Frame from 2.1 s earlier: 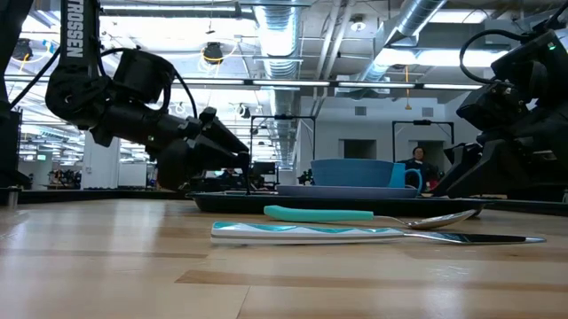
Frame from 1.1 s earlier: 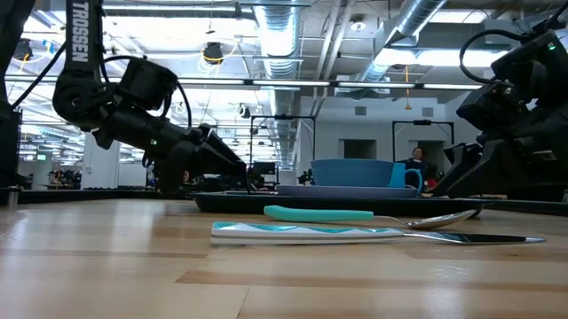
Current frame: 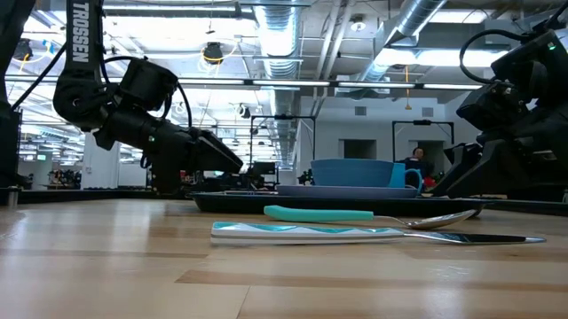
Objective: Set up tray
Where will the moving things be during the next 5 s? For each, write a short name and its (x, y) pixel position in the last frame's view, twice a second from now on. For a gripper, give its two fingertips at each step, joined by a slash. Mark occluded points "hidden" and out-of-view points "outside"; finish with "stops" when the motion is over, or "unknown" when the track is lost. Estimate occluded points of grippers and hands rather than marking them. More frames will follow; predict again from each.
robot's left gripper: (240, 171)/(243, 166) (249, 141)/(252, 118) (248, 139)/(250, 113) (247, 155)/(251, 130) (241, 174)/(249, 150) (258, 102)/(250, 73) (259, 74)/(246, 41) (256, 41)/(237, 5) (257, 38)/(236, 3) outside (244, 44)/(239, 26)
robot's right gripper: (447, 196)/(435, 195) (447, 196)/(436, 195) (448, 196)/(435, 195) (448, 196)/(436, 195) (447, 196)/(436, 195) (495, 180)/(469, 185) (498, 179)/(472, 184) (482, 182)/(459, 184) (454, 140)/(435, 149) (466, 93)/(443, 105) (451, 59)/(431, 72)

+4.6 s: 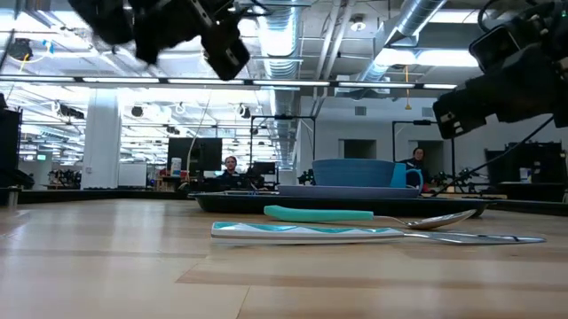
robot's left gripper: outside (244, 44)/(239, 26) (276, 121)/(267, 108) (335, 143)/(326, 139) (351, 157)/(350, 155) (354, 178)/(352, 173) (385, 198)/(383, 196) (371, 213)/(371, 218) (367, 223)/(365, 227) stops
robot's right gripper: (466, 88)/(442, 101) (449, 53)/(430, 66) (457, 49)/(437, 62) (463, 54)/(442, 67) (506, 82)/(478, 93) (521, 100)/(491, 112) stops

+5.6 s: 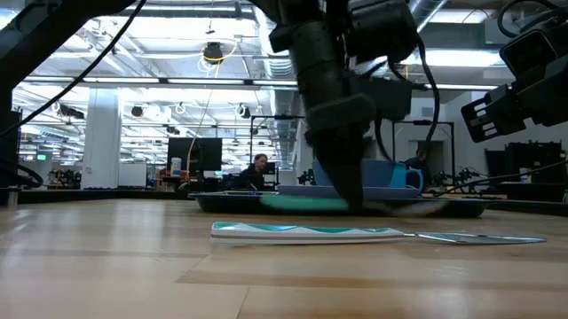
spoon with teal handle: (354, 205) (341, 151) (292, 131) (270, 109) (258, 80) (246, 119) (239, 157) (233, 184) (233, 185) (231, 192) (231, 193)
robot's left gripper: (359, 211)/(359, 212) (347, 152)/(348, 152) (298, 143)/(300, 143) (274, 107)/(277, 107) (266, 50)/(270, 49) (243, 125)/(246, 125) (232, 176)/(235, 176) (231, 191)/(235, 191) (230, 190)/(233, 191) (228, 205)/(231, 205) (227, 206)/(234, 206)

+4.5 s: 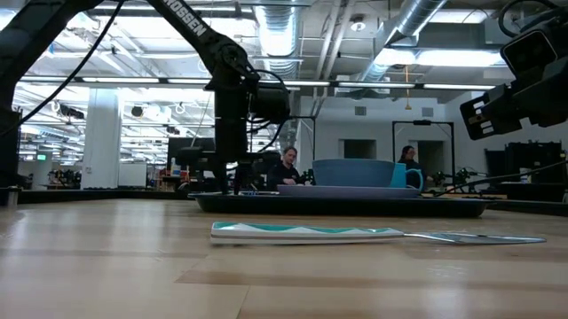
robot's left gripper: (228, 205)/(231, 205) (227, 206)/(234, 206) (225, 206)/(237, 206) (225, 193)/(237, 194) (217, 147)/(227, 149) (314, 35)/(322, 25) (388, 36)/(401, 18) (402, 128)/(416, 117) (418, 150)/(435, 142) (402, 219)/(418, 219) (388, 246)/(404, 250)

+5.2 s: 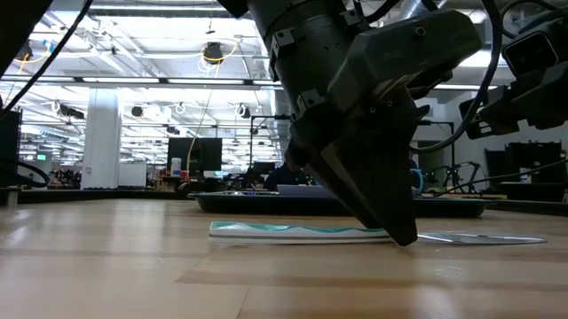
knife with white and teal handle: (375, 235) (373, 234) (366, 218) (340, 212) (313, 187) (286, 97) (266, 79) (275, 102) (271, 120) (271, 147) (267, 173)
robot's left gripper: (377, 250)/(391, 255) (377, 254)/(378, 254) (386, 231)/(386, 231) (365, 226)/(366, 226) (352, 198)/(353, 198) (314, 93)/(315, 92) (286, 86)/(287, 86) (284, 108)/(285, 108) (269, 121)/(270, 121) (262, 150)/(263, 150) (267, 176)/(268, 176)

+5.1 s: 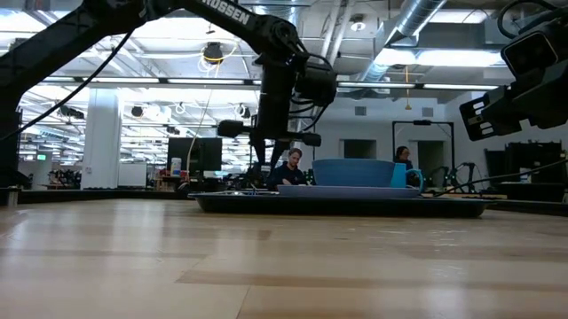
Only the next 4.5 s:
knife with white and teal handle: (265, 175) (272, 188) (271, 189) (272, 191) stops
robot's left gripper: (264, 178)/(265, 179) (271, 192)/(272, 192) (267, 191)/(269, 191) (264, 191)/(272, 191) (250, 150)/(258, 152) (281, 5)/(288, 2) (202, 4)/(203, 0) (192, 54)/(189, 49) (168, 91)/(163, 86) (149, 143)/(144, 138)
robot's right gripper: (515, 107)/(487, 116) (515, 107)/(487, 116) (515, 107)/(487, 116) (515, 107)/(487, 116) (514, 103)/(485, 113) (478, 76)/(457, 86) (482, 91)/(460, 101) stops

